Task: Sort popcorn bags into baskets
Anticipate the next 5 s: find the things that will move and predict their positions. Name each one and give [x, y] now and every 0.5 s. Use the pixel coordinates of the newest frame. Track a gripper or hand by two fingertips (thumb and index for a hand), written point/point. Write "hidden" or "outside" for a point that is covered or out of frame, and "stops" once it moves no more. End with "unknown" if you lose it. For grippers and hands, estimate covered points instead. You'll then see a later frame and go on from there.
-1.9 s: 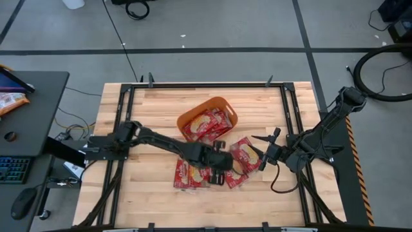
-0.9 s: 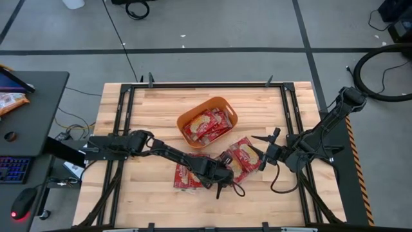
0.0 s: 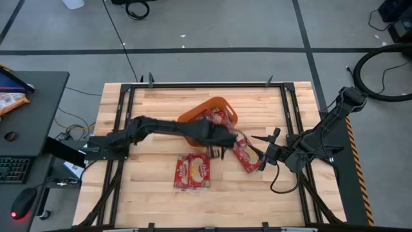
red popcorn bag: [213, 129] [205, 125] [203, 122] stops
red popcorn bag: [247, 155] [247, 155] [247, 155] [248, 155] [250, 155] [249, 154] [240, 156] [222, 136] [211, 123] [208, 122] [205, 121]
robot's left gripper: [211, 134]/[211, 135] [201, 125]/[203, 128] [224, 144]/[223, 150] [240, 158]/[239, 163] [240, 155]/[238, 159] [240, 154]/[240, 155] [235, 154]/[235, 154] [211, 132]/[211, 132] [203, 119]/[203, 119] [202, 118]/[204, 123] [213, 131]/[214, 138]
robot's right gripper: [248, 144]/[251, 136] [248, 144]/[251, 136] [250, 143]/[254, 135] [256, 137]/[261, 130] [256, 136]/[261, 129] [255, 137]/[261, 130] [255, 137]/[260, 130] [255, 138]/[260, 130] [254, 138]/[260, 131] stops

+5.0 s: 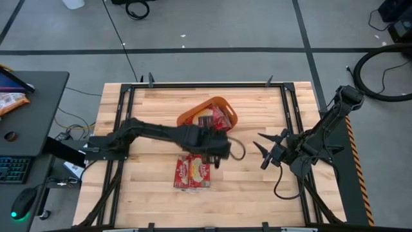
red popcorn bag: [199, 171] [199, 171] [199, 171] [200, 171] [201, 171] [207, 157] [213, 141] [220, 124] [214, 120] [207, 119] [207, 119]
robot's left gripper: [213, 131]/[214, 138] [197, 151]/[197, 158] [192, 168]/[189, 173] [190, 168]/[186, 171] [193, 168]/[189, 172] [196, 175]/[196, 175] [217, 159]/[217, 159] [218, 131]/[218, 131] [201, 117]/[201, 118] [202, 115]/[202, 116] [209, 134]/[210, 139]

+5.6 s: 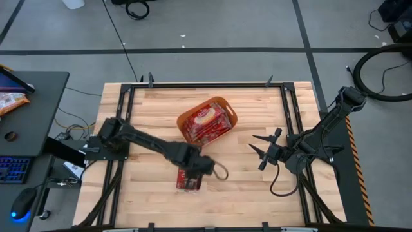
red popcorn bag: [189, 173] [189, 174] [190, 174] [191, 174] [201, 174] [212, 174] [220, 140] [210, 121] [209, 117] stops
robot's left gripper: [197, 169]/[196, 174] [184, 172]/[180, 176] [181, 169]/[175, 173] [183, 173]/[178, 175] [188, 177]/[188, 177] [202, 173]/[202, 173] [212, 145]/[212, 145] [199, 126]/[200, 126] [208, 118]/[209, 120] [205, 120]/[206, 125] [193, 118]/[195, 123]

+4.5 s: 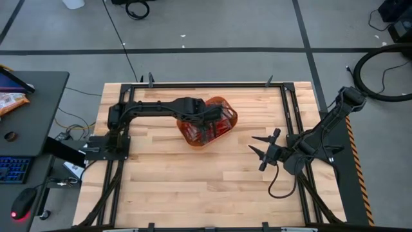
robot's left gripper: [205, 120]/[206, 125] [193, 118]/[195, 123] [178, 121]/[180, 125] [163, 118]/[165, 121] [157, 120]/[159, 123] [160, 126]/[162, 129] [163, 133]/[164, 136] [161, 134]/[162, 136] stops
robot's right gripper: [248, 145]/[252, 137] [253, 149]/[256, 140] [249, 155]/[250, 147] [252, 152]/[253, 145] [254, 146]/[255, 139] [263, 157]/[261, 149] [273, 156]/[269, 148] [276, 158]/[272, 151] [273, 157]/[269, 150] [273, 163]/[269, 156] [275, 169]/[270, 162]

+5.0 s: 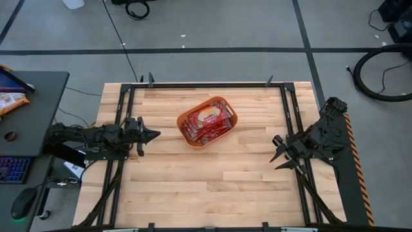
human hand: outside outside outside outside outside outside outside outside outside [1, 204]/[15, 189] [8, 206]/[23, 192]
robot's right gripper: [275, 169]/[270, 162] [275, 171]/[270, 165] [265, 159]/[262, 152] [258, 145]/[258, 138] [257, 143]/[256, 137] stops

